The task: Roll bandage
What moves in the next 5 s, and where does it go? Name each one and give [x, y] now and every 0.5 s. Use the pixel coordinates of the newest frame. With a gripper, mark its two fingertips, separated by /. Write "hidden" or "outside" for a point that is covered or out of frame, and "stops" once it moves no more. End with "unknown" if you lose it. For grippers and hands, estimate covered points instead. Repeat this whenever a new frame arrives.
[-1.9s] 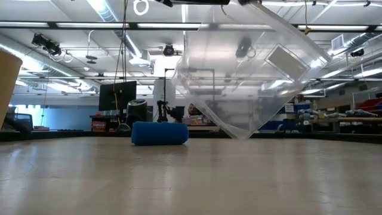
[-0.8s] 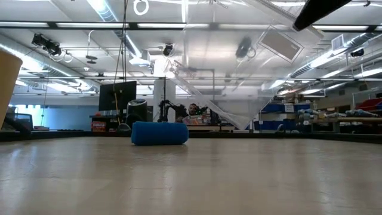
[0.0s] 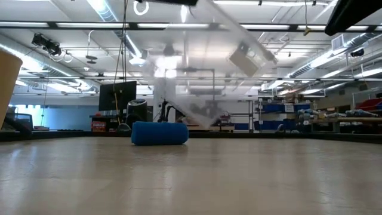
clear plastic zip bag: [206, 57] [175, 10] [155, 0] [150, 1] [150, 4] [151, 8] [150, 8] [155, 8] [170, 12] [149, 36] [148, 60]
robot's left gripper: outside outside outside outside outside outside outside outside outside outside [139, 12]/[139, 12]
robot's right gripper: [339, 29]/[330, 33] [272, 21]/[271, 21] outside outside outside outside outside outside outside [179, 5]/[180, 7] [185, 24]/[187, 30]

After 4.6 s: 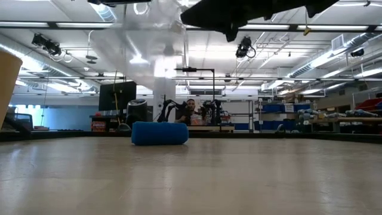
blue bandage roll: [159, 133] [159, 133] [159, 133] [159, 133] [159, 133] [162, 134] [175, 67] [173, 65] [170, 63] [167, 59] [162, 56]
clear plastic zip bag: [143, 42] [149, 64] [134, 62] [121, 78] [118, 81] [119, 81] [118, 91] [114, 84] [110, 77] [110, 72] [120, 71]
robot's left gripper: outside [137, 17]/[137, 17] [132, 23]/[132, 23] [122, 41]/[122, 41] [120, 46]/[120, 46] [120, 47]/[120, 47] [119, 53]/[119, 53] [124, 45]/[124, 45] [133, 29]/[133, 29] [137, 36]/[137, 36] [142, 33]/[142, 33]
robot's right gripper: [181, 16]/[182, 19] [188, 30]/[190, 36] [194, 42]/[196, 48] [176, 66]/[177, 69] [148, 124]/[149, 115] [149, 147]/[150, 137] [159, 77]/[160, 75] [161, 59]/[163, 57] [159, 63]/[160, 62] [151, 61]/[152, 60] [141, 51]/[142, 51]

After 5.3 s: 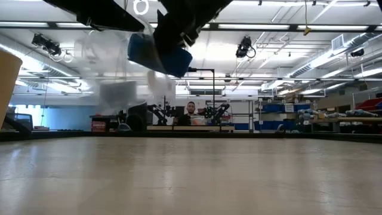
blue bandage roll: [160, 55] [163, 57] [167, 48] [166, 46] [169, 24] [171, 0] hidden [176, 21] [178, 27] [174, 28] [171, 28]
clear plastic zip bag: [124, 69] [122, 71] [127, 73] [136, 81] [143, 62] [155, 31] [159, 13] [169, 12] [173, 19] [169, 21] [165, 20]
robot's left gripper: [144, 29]/[144, 29] [146, 36]/[146, 36] [148, 30]/[148, 30] [148, 32]/[148, 32] [138, 7]/[138, 7] outside outside outside outside outside outside
robot's right gripper: [143, 55]/[145, 56] [146, 55]/[151, 58] [151, 37]/[155, 40] [156, 25]/[158, 30] outside outside outside outside outside outside outside

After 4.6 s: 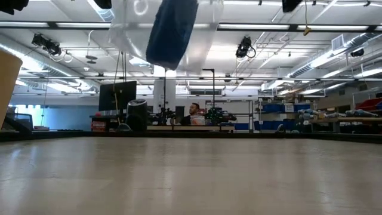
blue bandage roll: [173, 28] [171, 28] [169, 27] [171, 24] [191, 26] [211, 27] [198, 35] [184, 42] [171, 50] [173, 51] [174, 52]
clear plastic zip bag: [167, 21] [164, 19] [162, 18] [164, 18] [183, 23] [202, 29] [189, 33] [177, 38] [164, 43] [166, 44] [167, 46]
robot's left gripper: outside outside outside outside outside [141, 15]/[141, 12] outside outside outside outside outside

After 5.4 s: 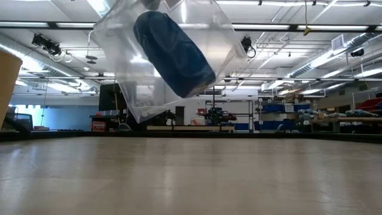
blue bandage roll: [174, 54] [184, 58] [194, 61] [204, 64] [197, 59] [185, 59] [185, 59] [184, 59] [173, 58] [165, 59] [170, 61]
clear plastic zip bag: [167, 48] [172, 51] [176, 54] [181, 57] [181, 48] [173, 46] [175, 46] [174, 46] [166, 43] [162, 42] [168, 45]

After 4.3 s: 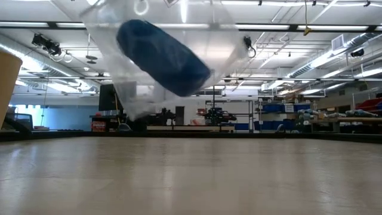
blue bandage roll: [164, 58] [168, 60] [173, 63] [180, 59] [178, 56] [183, 57] [184, 60] [183, 64] [183, 78] [183, 94] [188, 90]
clear plastic zip bag: [160, 41] [166, 44] [172, 48] [180, 47] [178, 45] [185, 45] [183, 47] [177, 50] [178, 61] [181, 75] [182, 72]

